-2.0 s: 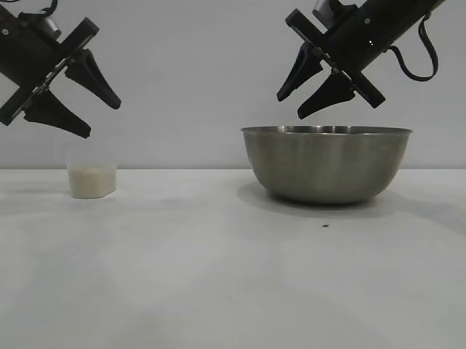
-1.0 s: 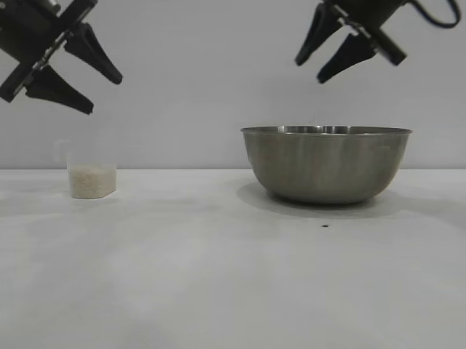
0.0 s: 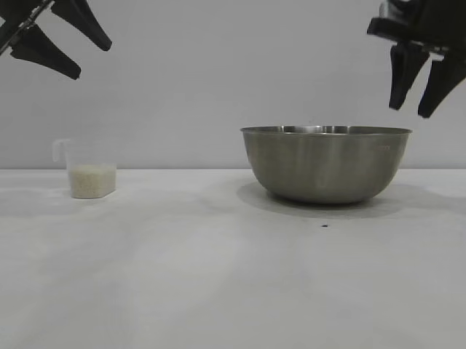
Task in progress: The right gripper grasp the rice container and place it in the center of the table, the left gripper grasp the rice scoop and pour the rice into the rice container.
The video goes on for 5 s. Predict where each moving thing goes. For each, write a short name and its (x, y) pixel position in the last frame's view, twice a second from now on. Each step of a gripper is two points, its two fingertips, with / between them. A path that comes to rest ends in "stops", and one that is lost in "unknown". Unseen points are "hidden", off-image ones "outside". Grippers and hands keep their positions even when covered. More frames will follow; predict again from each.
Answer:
stainless steel bowl: (326, 163) (326, 163) (317, 162) (320, 161) (299, 137) (245, 157) (233, 160) (232, 160) (230, 167) (226, 177) (226, 177)
robot's right gripper: (397, 116)/(415, 121) (383, 156)/(400, 161) (373, 173)/(384, 177) (378, 178)/(378, 178) (356, 157)/(356, 157) (304, 167)/(304, 167) (300, 166)/(300, 166) (299, 166)/(299, 166) (299, 177)/(299, 177) (287, 177)/(298, 181) (293, 154)/(315, 160)

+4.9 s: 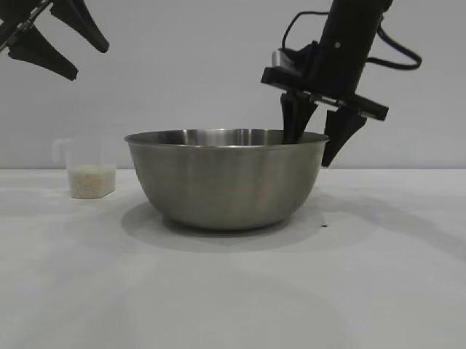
robot's right gripper: (289, 163)/(313, 170) (308, 89)/(330, 96) (382, 71)/(406, 74) (440, 68)/(464, 70) (449, 40)/outside outside outside stops

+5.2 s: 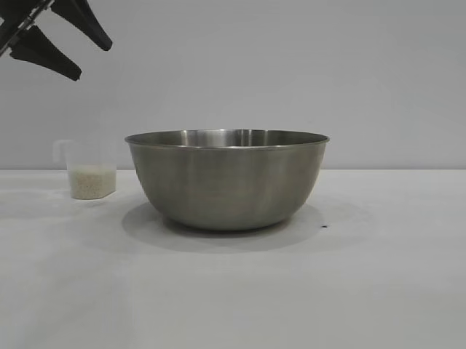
robot's left gripper: (91, 78)/(110, 60) (90, 77)/(110, 59) (89, 79)/(109, 61) (85, 79)/(105, 62) (64, 70)/(86, 56) (16, 80)/(42, 71) (1, 93)/(30, 91) outside/(23, 95) outside outside/(22, 106) outside/(23, 134)

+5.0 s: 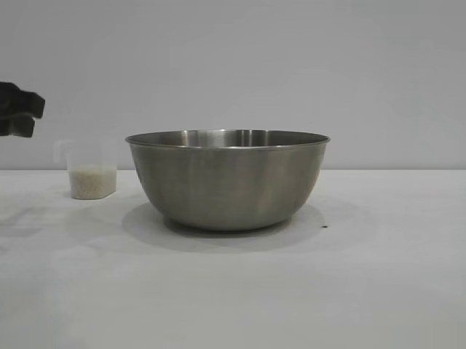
clear plastic rice scoop: (90, 168) (90, 168) (90, 168) (90, 168) (90, 168) (90, 168) (90, 168) (89, 168) (86, 168) (79, 165) (88, 120)
robot's left gripper: outside/(23, 134) outside/(28, 159) (6, 159)/(35, 159) (29, 167)/(55, 167) (24, 168)/(51, 168) (31, 175)/(56, 175) (40, 181)/(65, 181) (51, 174)/(62, 174) (57, 170)/(57, 170) (58, 161)/(58, 161) (65, 107)/(65, 107)

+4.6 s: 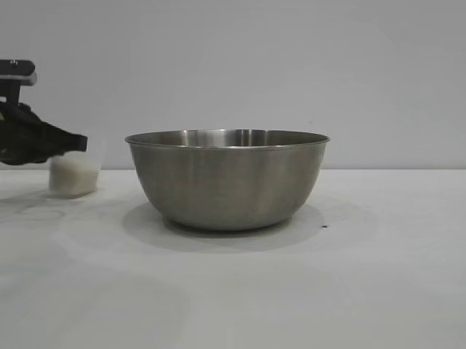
clear plastic rice scoop: (77, 164) (90, 114) (113, 77) (160, 74) (197, 79) (207, 83) (216, 88) (218, 104) (216, 117) (218, 105) (221, 86)
robot's left gripper: (58, 155)/(58, 155) (69, 101)/(69, 101) (106, 63)/(106, 63) (154, 61)/(154, 61) (201, 56)/(201, 56) (214, 44)/(214, 44) (227, 47)/(227, 47) (237, 79)/(237, 79) (246, 78)/(246, 78) (252, 59)/(252, 59) (255, 52)/(255, 52)

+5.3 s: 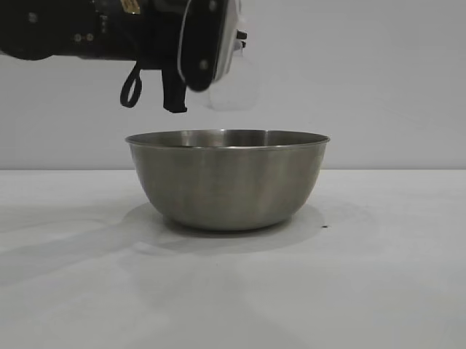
clear plastic rice scoop: (223, 78) (199, 66) (159, 50) (100, 66) (47, 93) (44, 137) (55, 164) (69, 174) (79, 181) (85, 185) (85, 185)
robot's left gripper: (244, 42)/(244, 42) (210, 38)/(210, 38) (158, 28)/(158, 28) (66, 48)/(66, 48) (15, 85)/(15, 85) (18, 134)/(18, 134) (25, 159)/(25, 159) (43, 166)/(43, 166) (56, 178)/(56, 178) (59, 179)/(59, 179) (49, 188)/(53, 188)

